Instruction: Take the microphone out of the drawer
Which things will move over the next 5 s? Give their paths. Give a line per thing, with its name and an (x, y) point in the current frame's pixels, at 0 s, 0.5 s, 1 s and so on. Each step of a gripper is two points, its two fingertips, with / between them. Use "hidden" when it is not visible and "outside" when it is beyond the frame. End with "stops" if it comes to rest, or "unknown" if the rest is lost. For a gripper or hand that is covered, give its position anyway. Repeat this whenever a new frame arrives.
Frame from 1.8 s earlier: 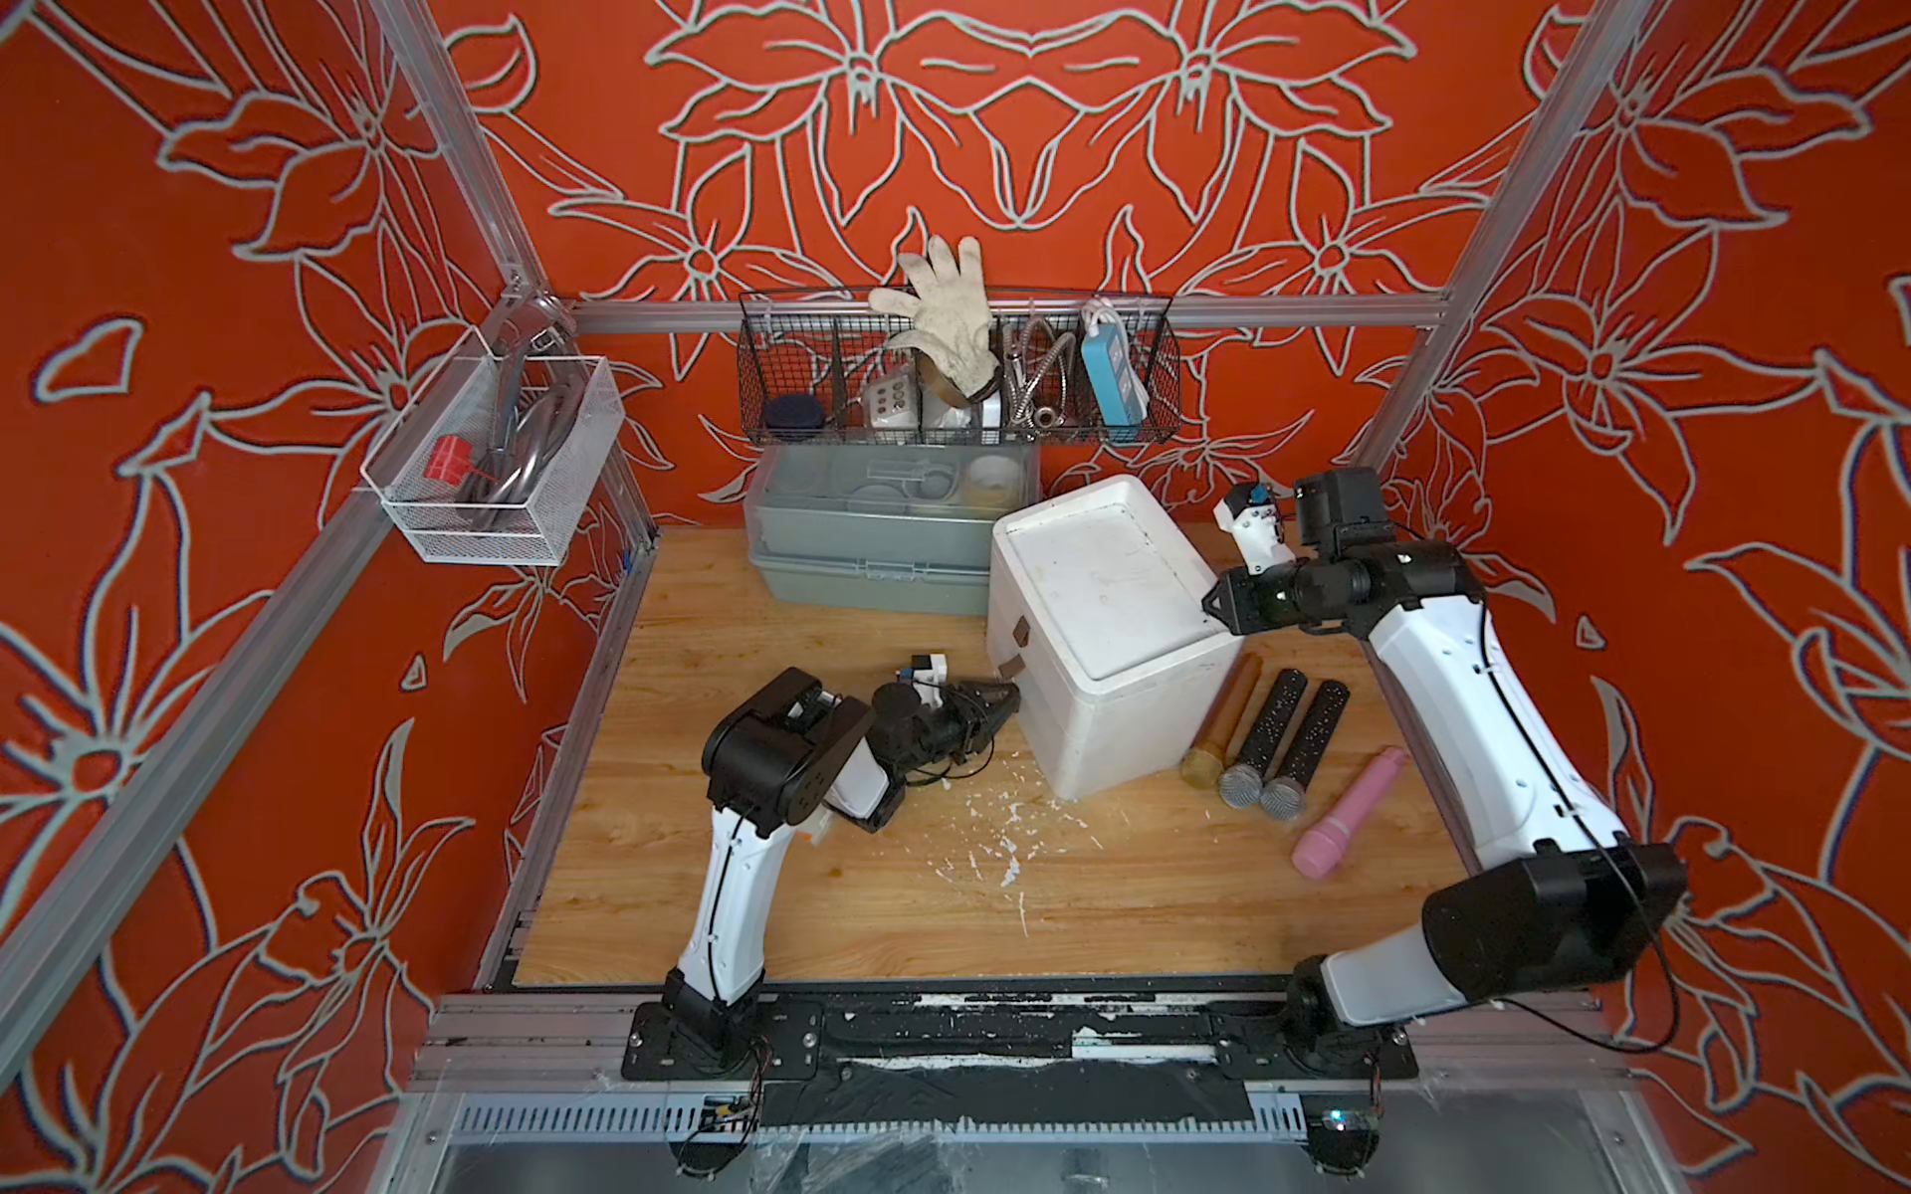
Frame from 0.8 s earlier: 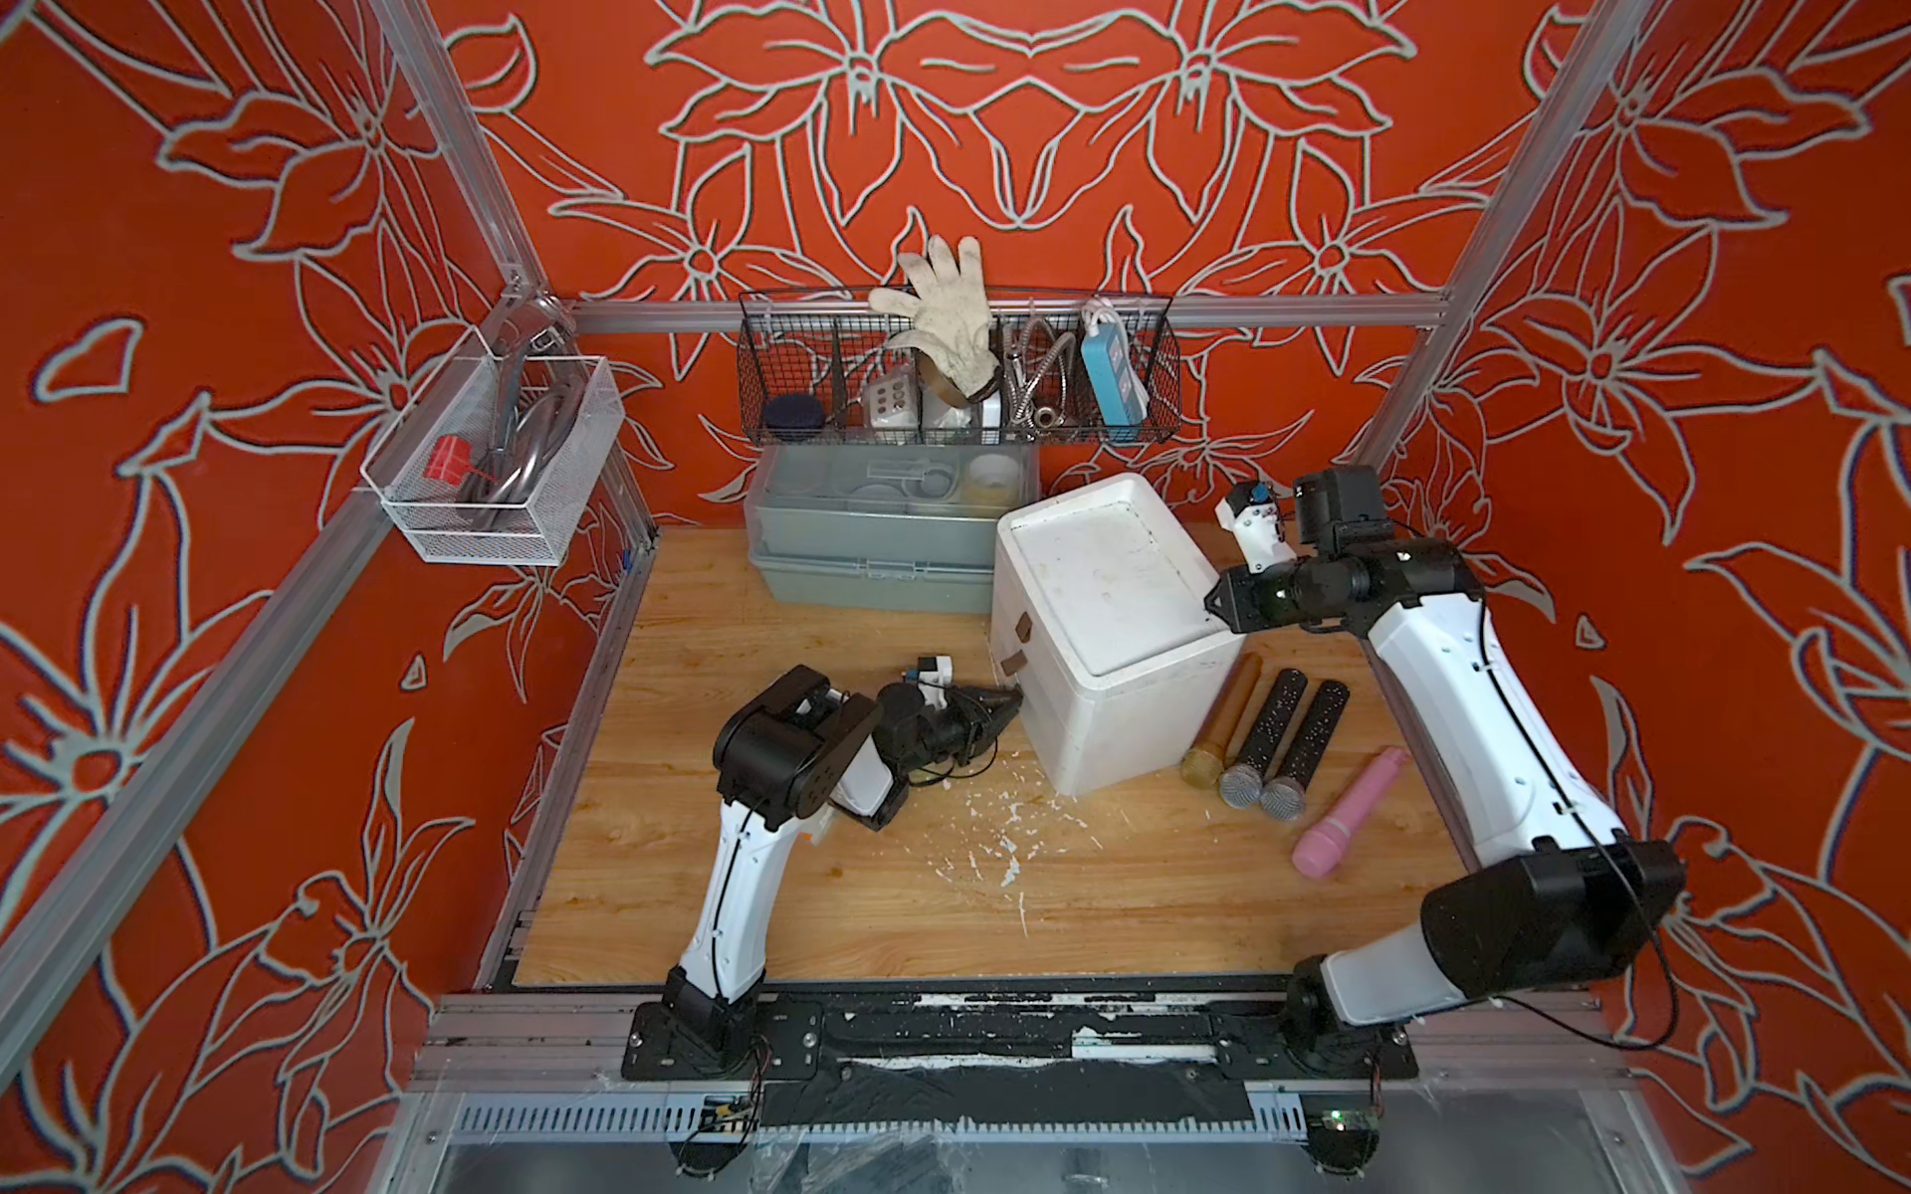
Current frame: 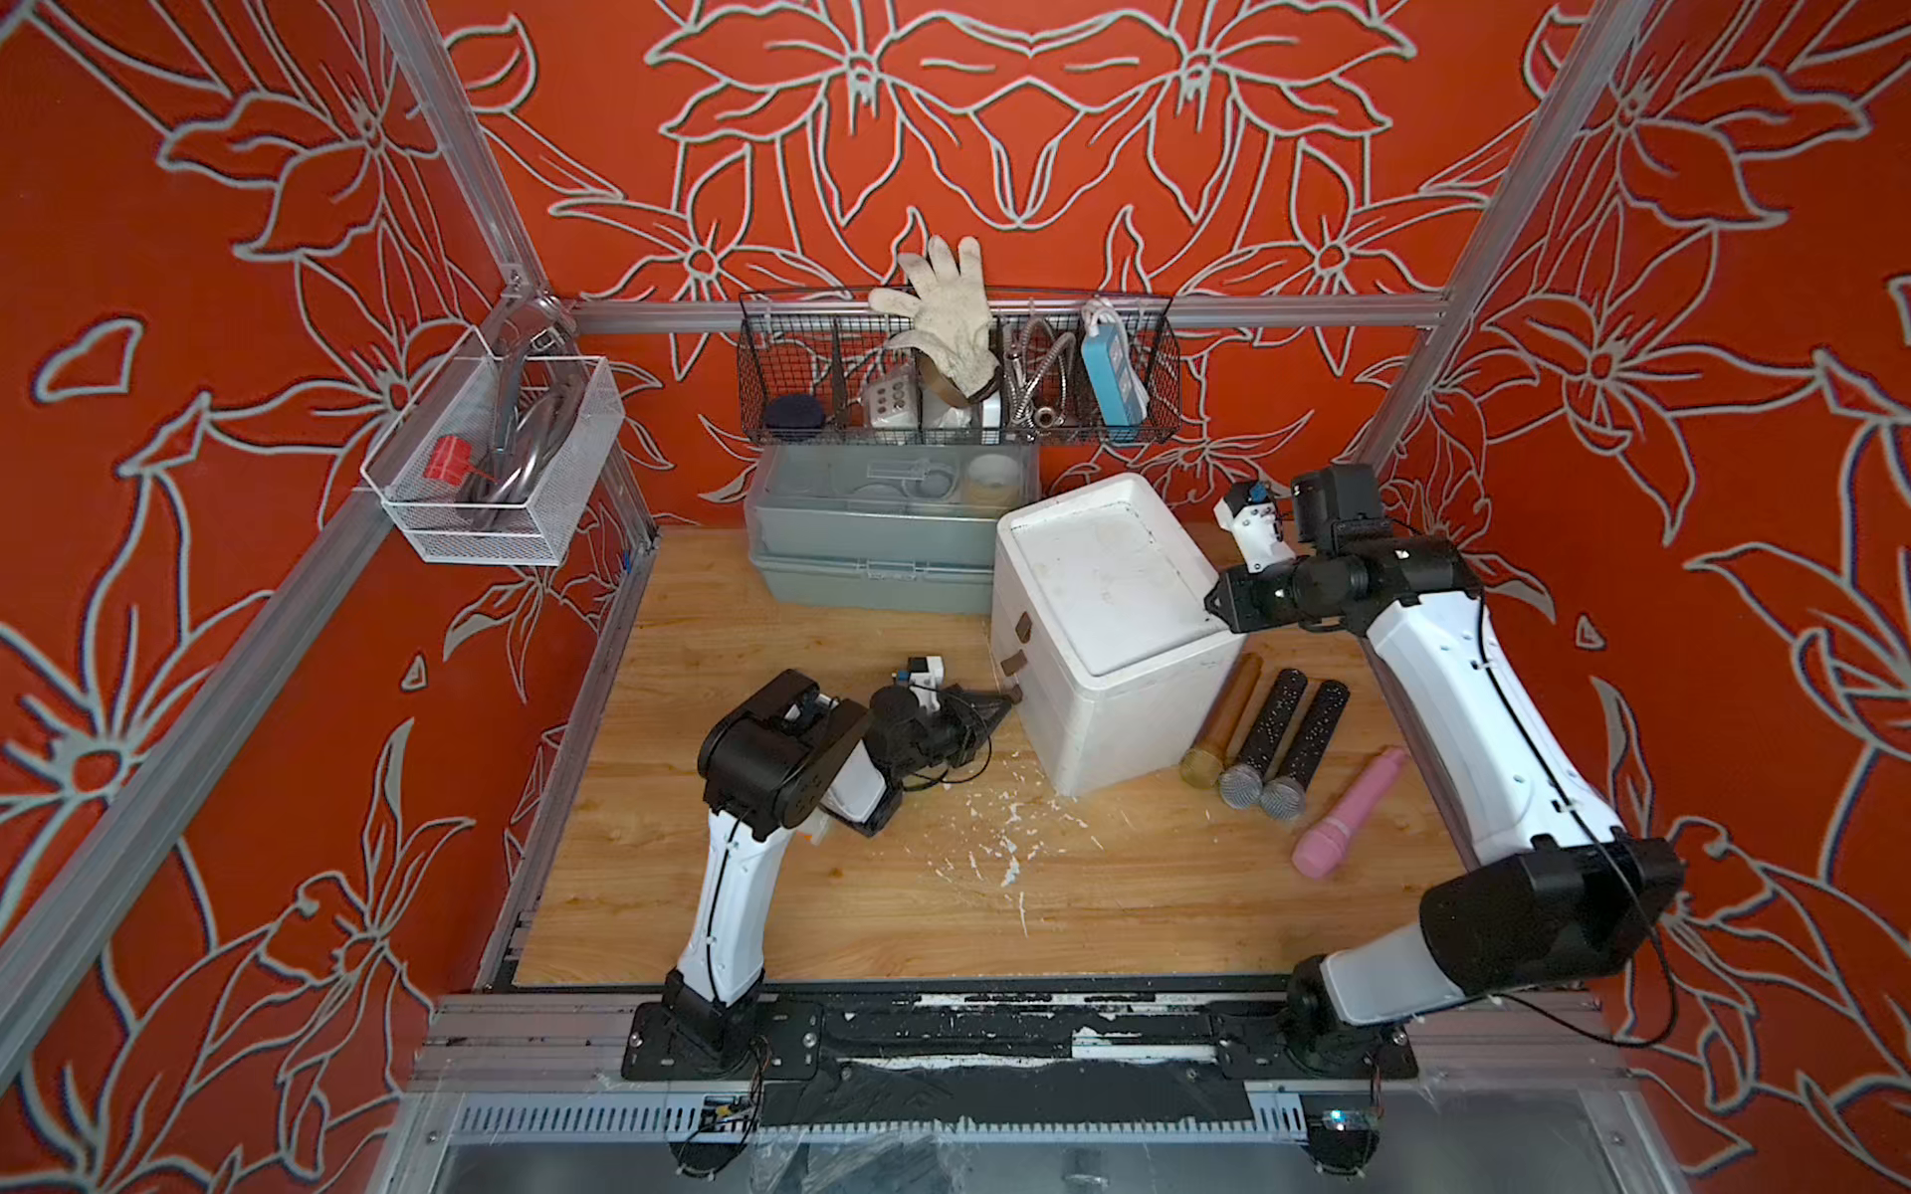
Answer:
white plastic drawer: (1069, 698) (1045, 701) (1015, 706) (997, 711) stops
red glitter microphone: hidden (1042, 687) (1002, 704) (980, 711) stops
robot's left gripper: (1011, 703)/(1012, 702) (986, 707)/(986, 705) (943, 722)/(944, 721) (905, 735)/(906, 734) (902, 740)/(910, 710) (867, 689)/(901, 658) (855, 740)/(885, 695) (816, 782)/(835, 720) (821, 764)/(839, 706) stops
robot's right gripper: (1204, 604)/(1216, 602) (1204, 604)/(1216, 602) (1204, 604)/(1216, 602) (1195, 605)/(1207, 602) (1167, 616)/(1212, 608) (1187, 574)/(1263, 563) (1034, 650)/(1069, 628) (947, 706)/(971, 689) (940, 723)/(963, 704) (951, 725)/(973, 706) (958, 728)/(977, 712)

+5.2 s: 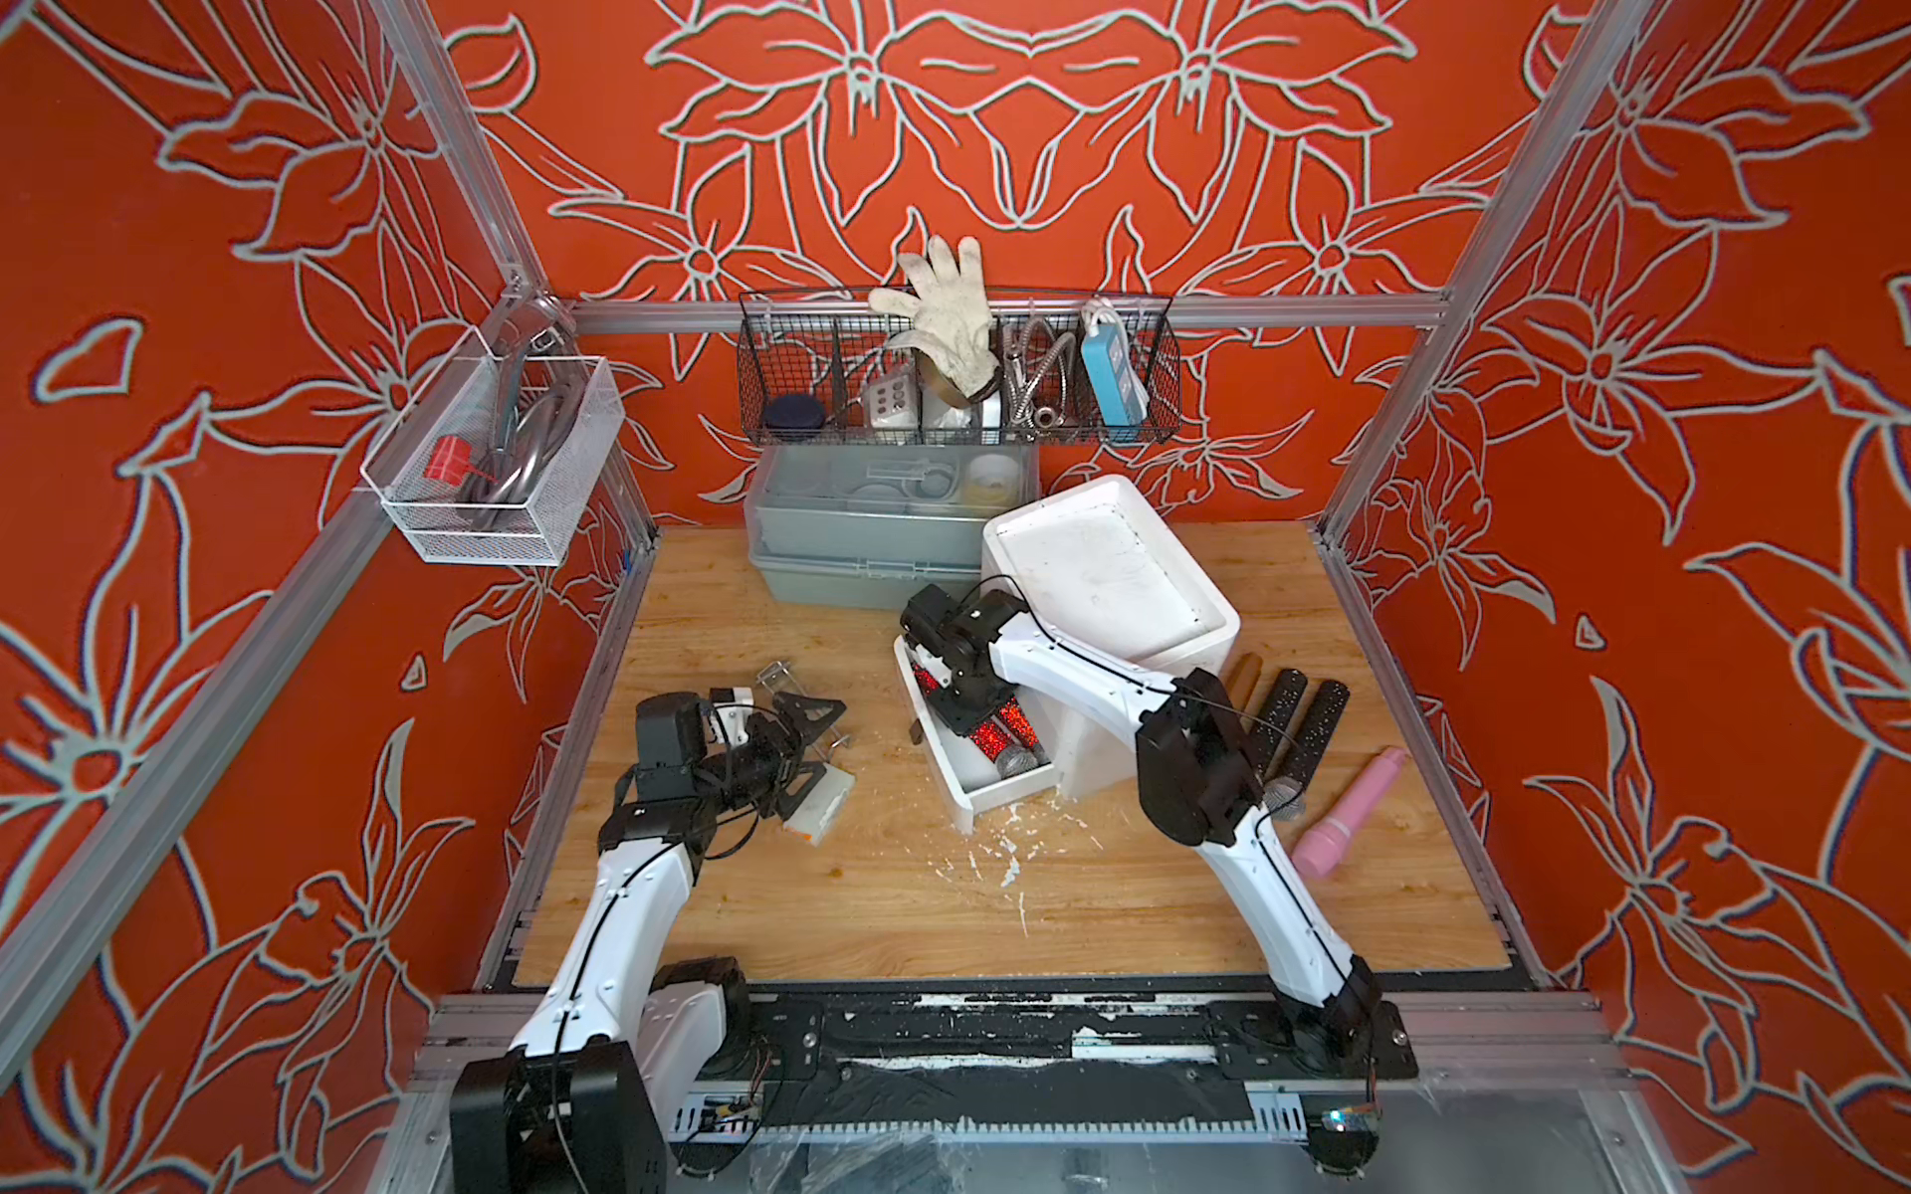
red glitter microphone: (970, 713) (967, 701) (955, 681) (890, 693) (878, 731) stops
robot's left gripper: (824, 765)/(842, 707) (824, 765)/(842, 707) (821, 766)/(840, 708) (781, 769)/(797, 705) (771, 759)/(788, 696) (777, 761)/(791, 697) (782, 760)/(796, 698) (797, 759)/(810, 700) (840, 757)/(857, 700) stops
robot's right gripper: (958, 727)/(977, 711) (954, 706)/(976, 692) (939, 684)/(962, 671) (876, 692)/(901, 683) (860, 731)/(885, 724) (865, 744)/(889, 737) (839, 697)/(879, 685) (898, 665)/(936, 647) (932, 681)/(965, 657) (957, 693)/(988, 667) (969, 694)/(999, 668)

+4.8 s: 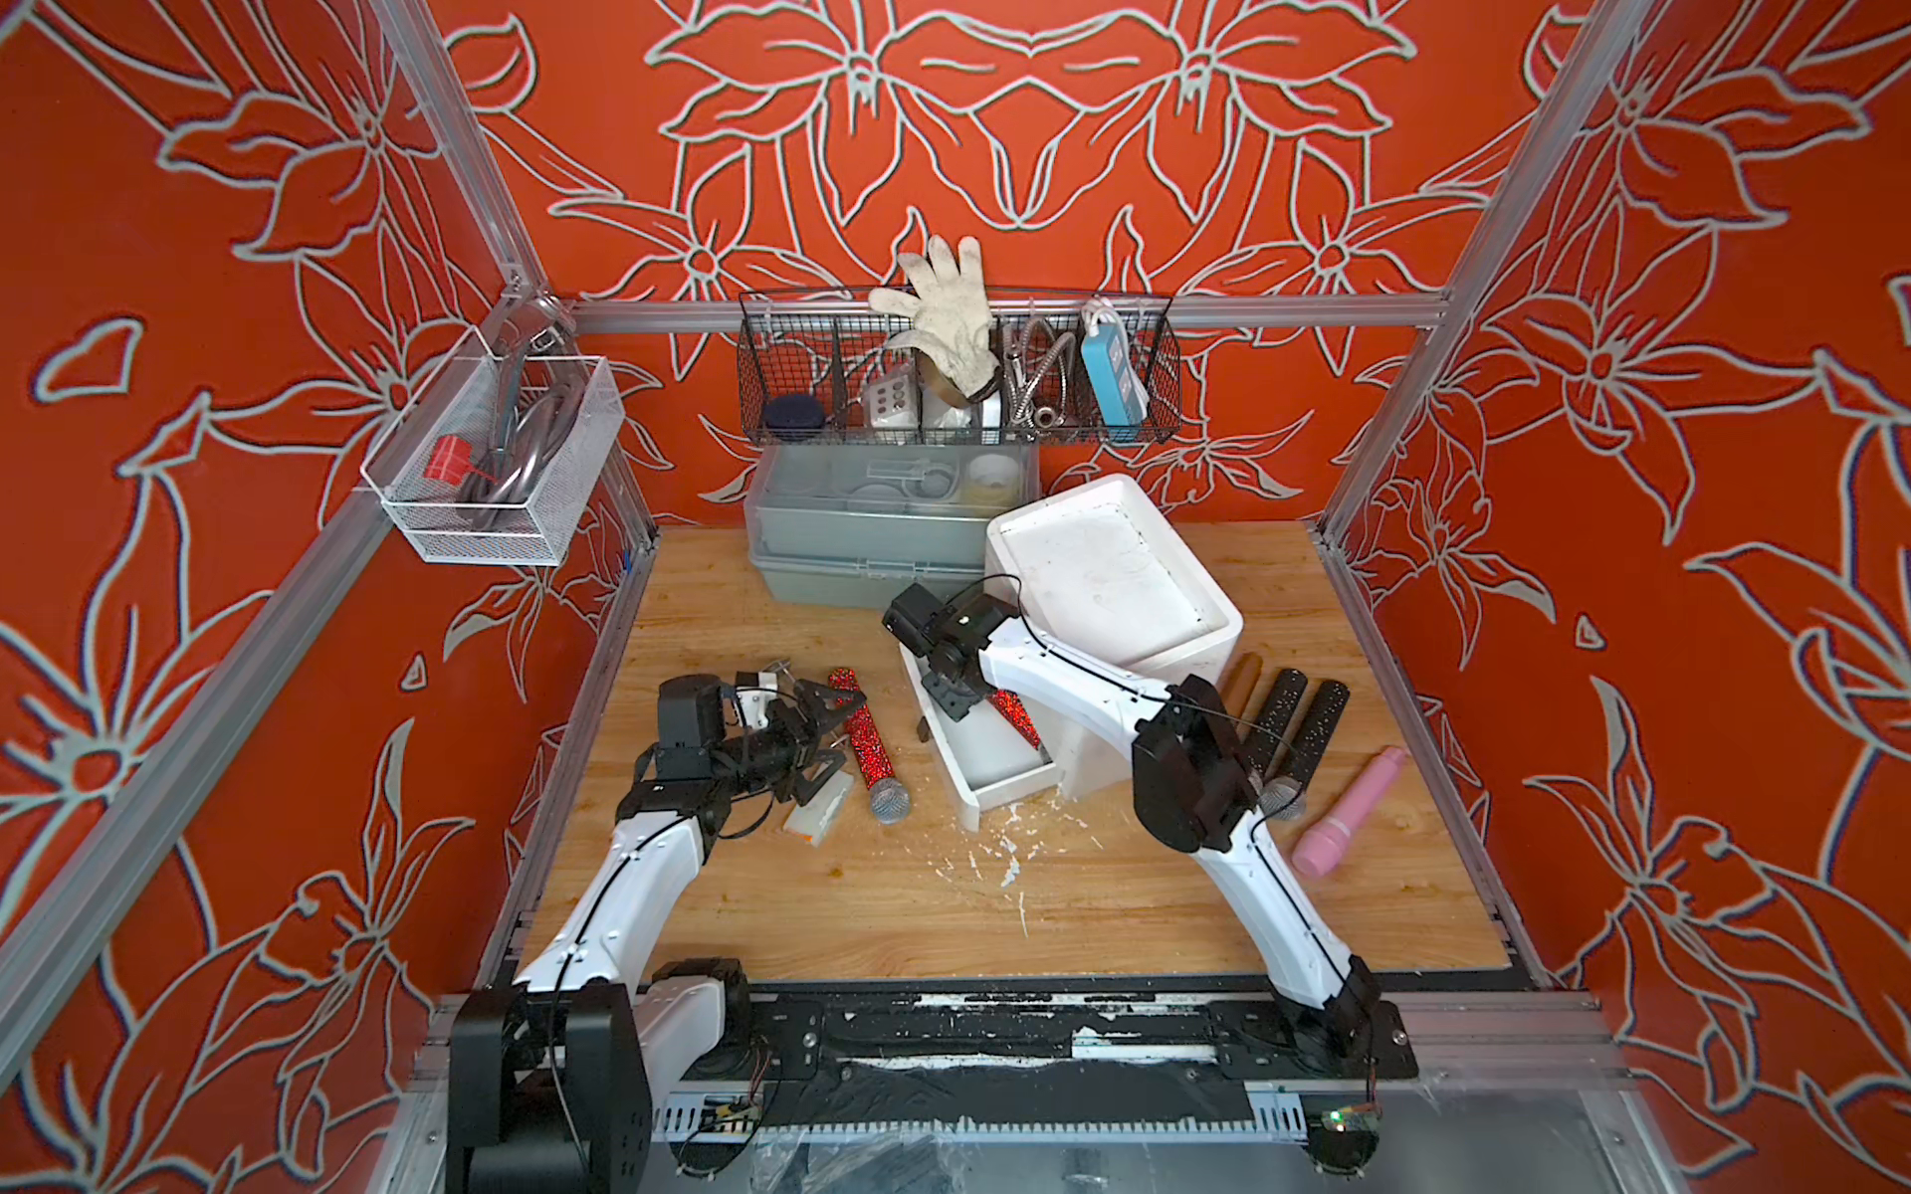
red glitter microphone: (1006, 704) (1013, 700) (1015, 698) (1017, 698) (1025, 698) (1028, 697) (1028, 696) (1020, 699) (1011, 694) (1003, 681) (982, 666)
robot's right gripper: (962, 694)/(992, 668) (972, 692)/(1003, 667) (961, 710)/(989, 693) (964, 683)/(999, 660) (979, 697)/(1016, 668) (984, 698)/(1021, 669) (1001, 693)/(1034, 659) (996, 703)/(1021, 681) (992, 696)/(1011, 681) (982, 669)/(1003, 655) (952, 655)/(976, 644)

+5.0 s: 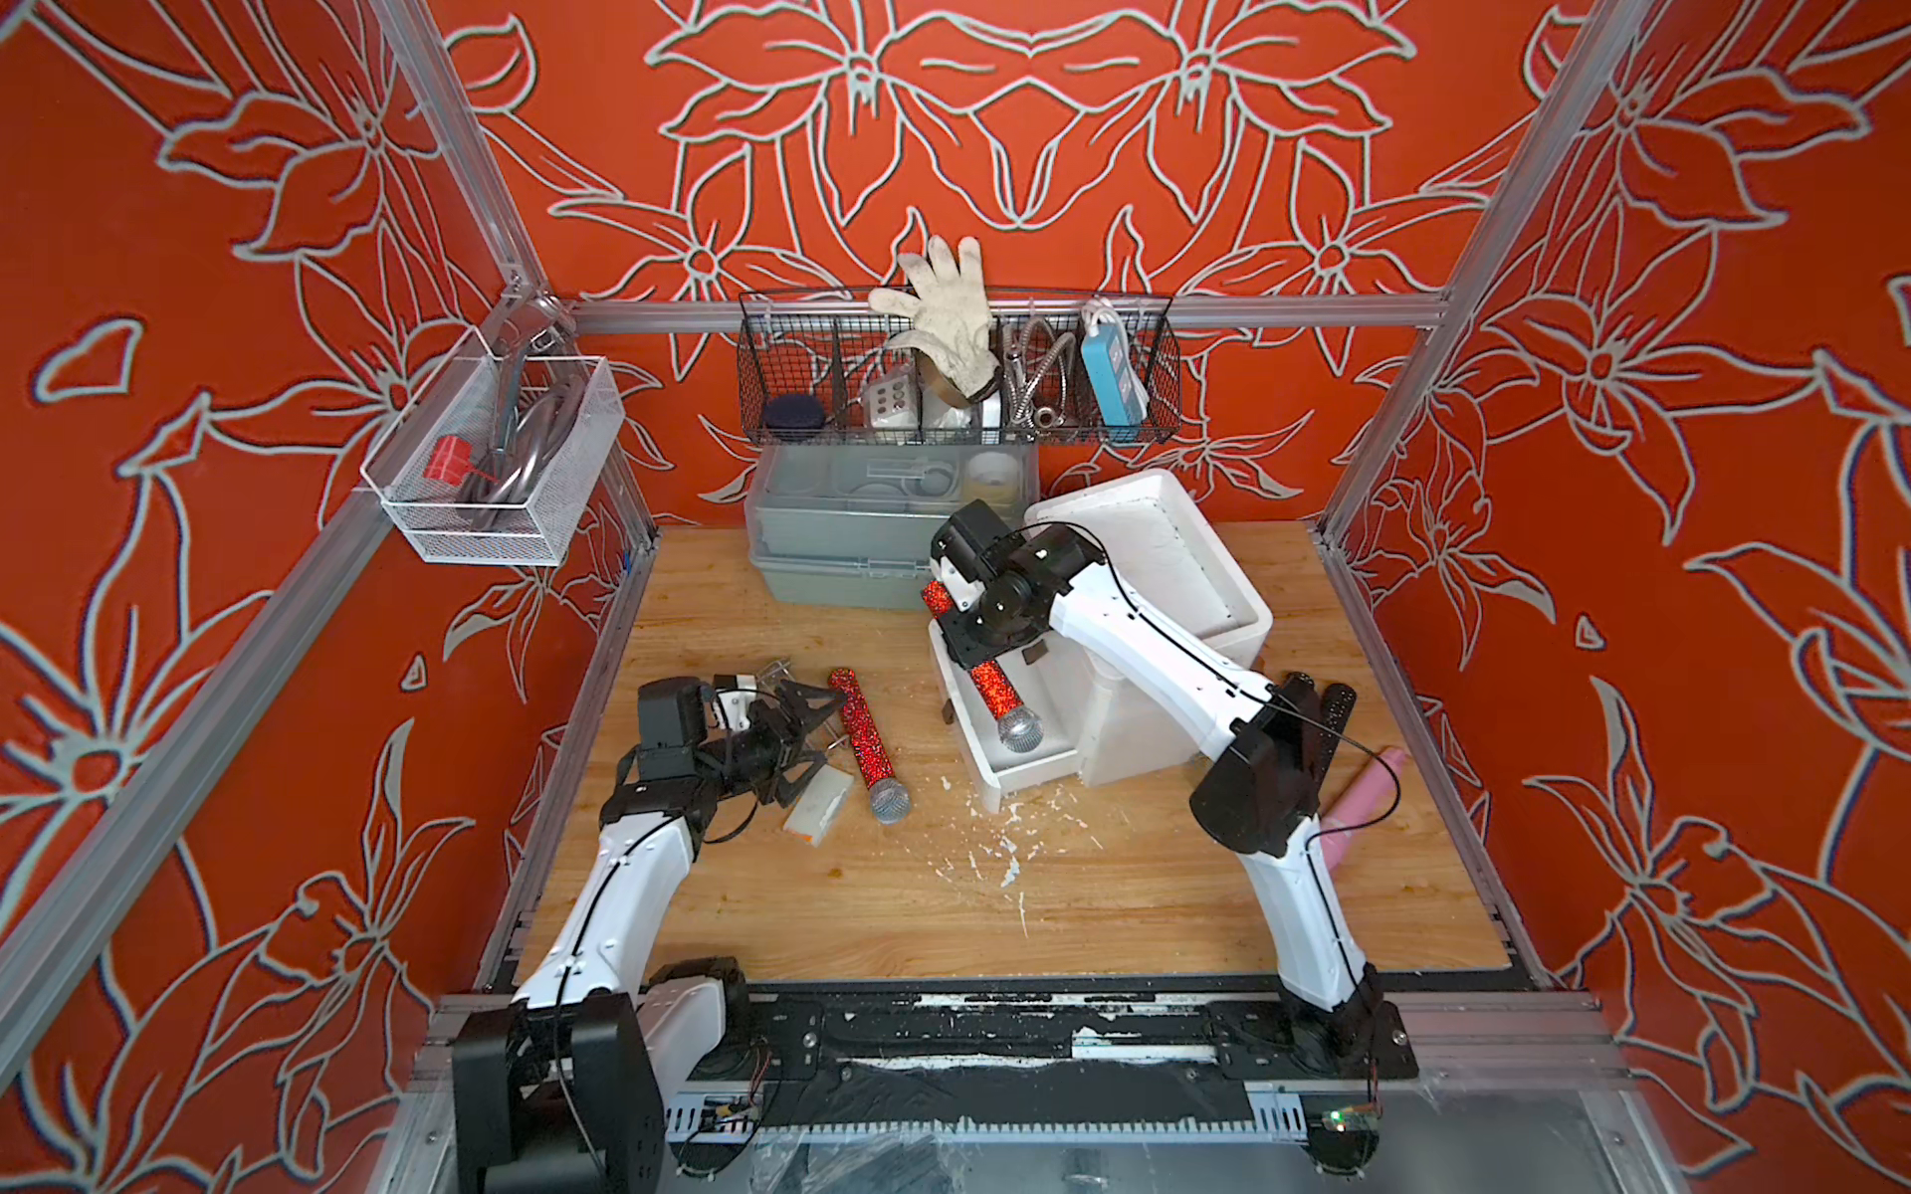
red glitter microphone: (982, 666) (963, 691) (943, 715) (923, 740) stops
robot's left gripper: (825, 755)/(844, 697) (791, 761)/(806, 701) (794, 764)/(809, 704) (796, 763)/(810, 704) (809, 758)/(822, 699) (850, 768)/(873, 711) (878, 756)/(908, 703) (884, 761)/(916, 708) (900, 744)/(912, 728) (921, 704)/(923, 702) (954, 697)/(955, 695)
robot's right gripper: (952, 655)/(976, 644) (874, 694)/(899, 684) (894, 731)/(918, 722) (875, 712)/(914, 697) (913, 614)/(963, 590) (1116, 565)/(1182, 543) (1231, 575)/(1300, 577) (1222, 593)/(1247, 595) stops

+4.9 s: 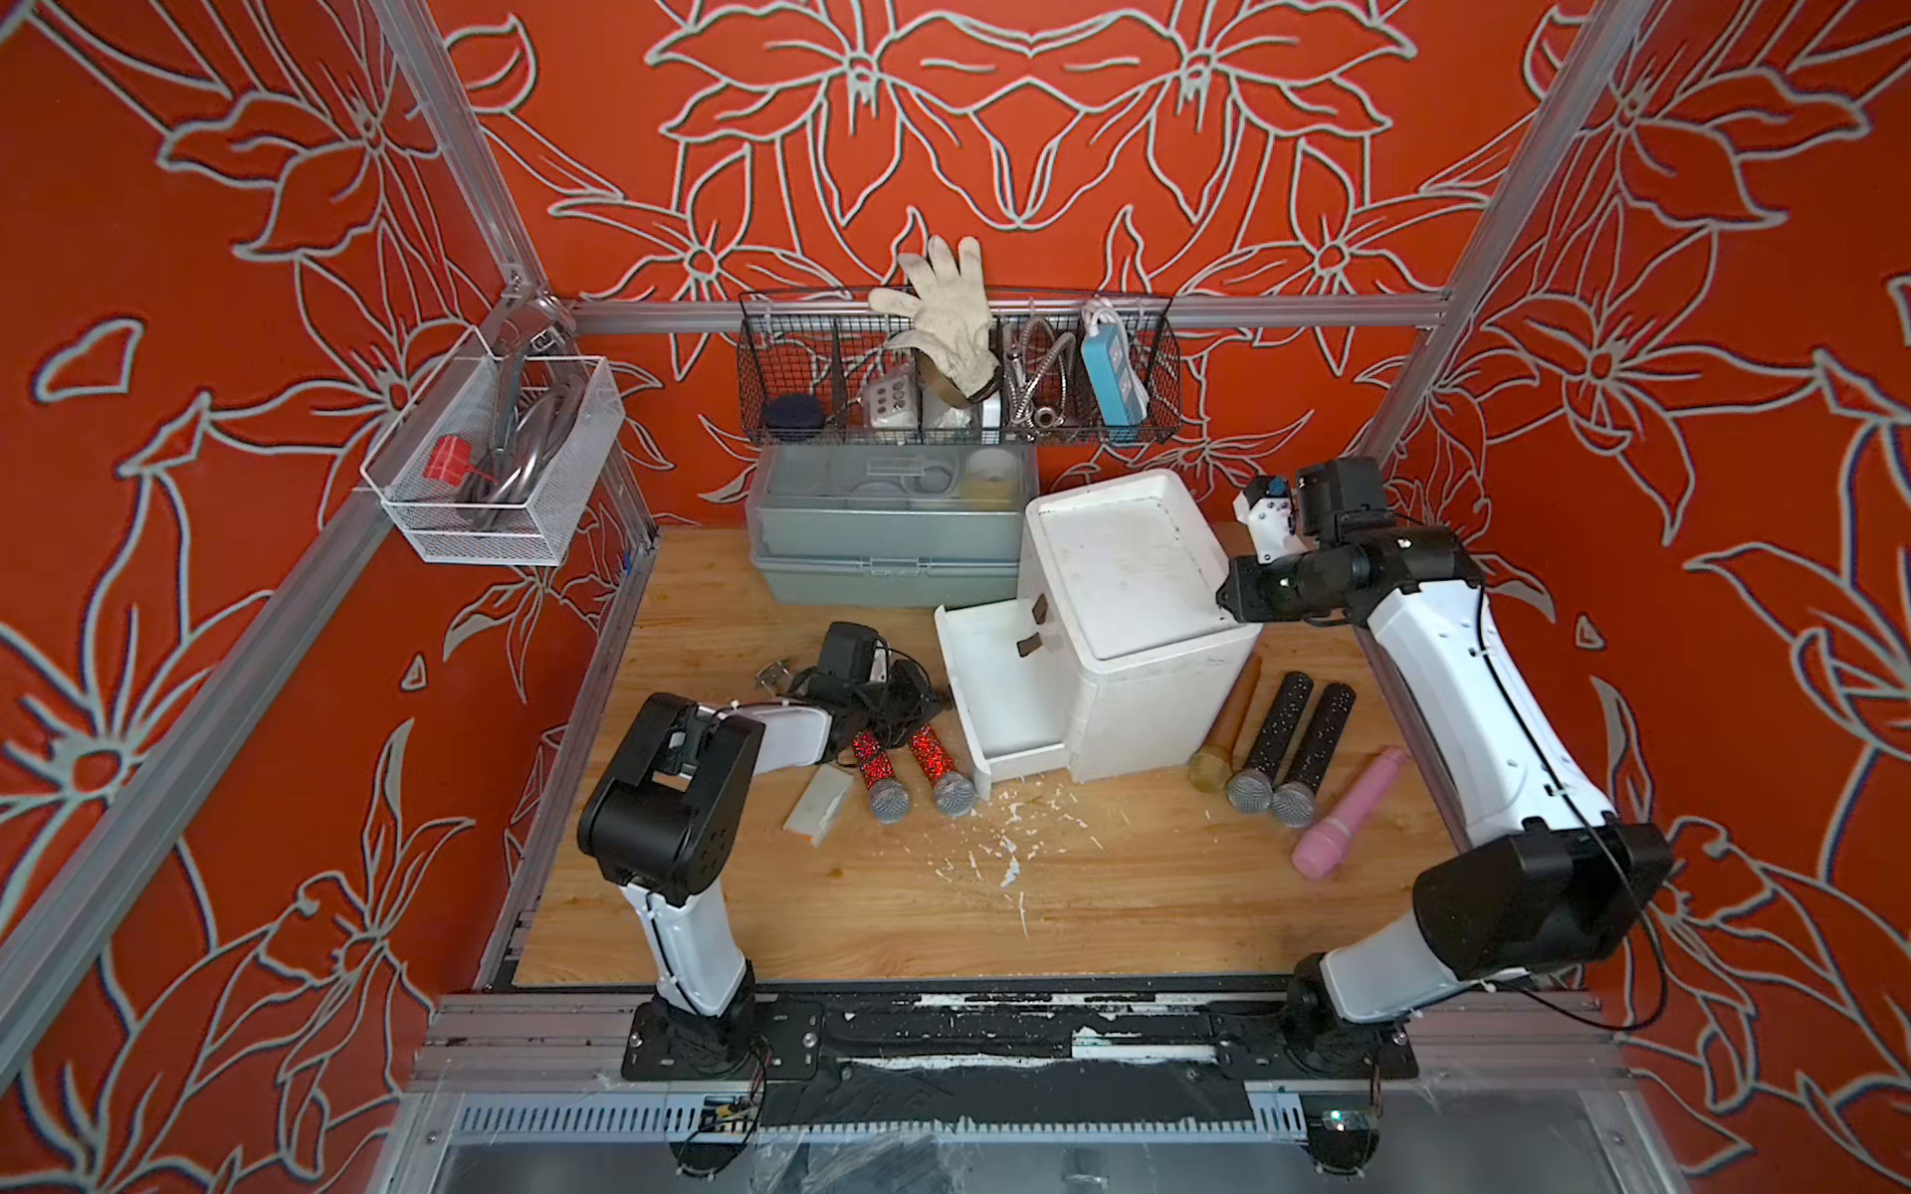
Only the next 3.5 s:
white plastic drawer: (1015, 693) (1056, 686) (1081, 684) stops
robot's left gripper: (948, 701)/(949, 698) (1006, 687)/(1007, 686) (1039, 684)/(1041, 682) (1001, 695)/(1030, 669) (829, 669)/(886, 635) (718, 724)/(794, 707) (743, 719)/(814, 714) (744, 709)/(815, 705)
robot's right gripper: (1219, 597)/(1233, 597) (1219, 597)/(1233, 597) (1220, 596)/(1234, 596) (1205, 580)/(1259, 583) (1297, 605)/(1392, 617) (1245, 726)/(1325, 733) (1218, 713)/(1294, 709) (1224, 694)/(1299, 694)

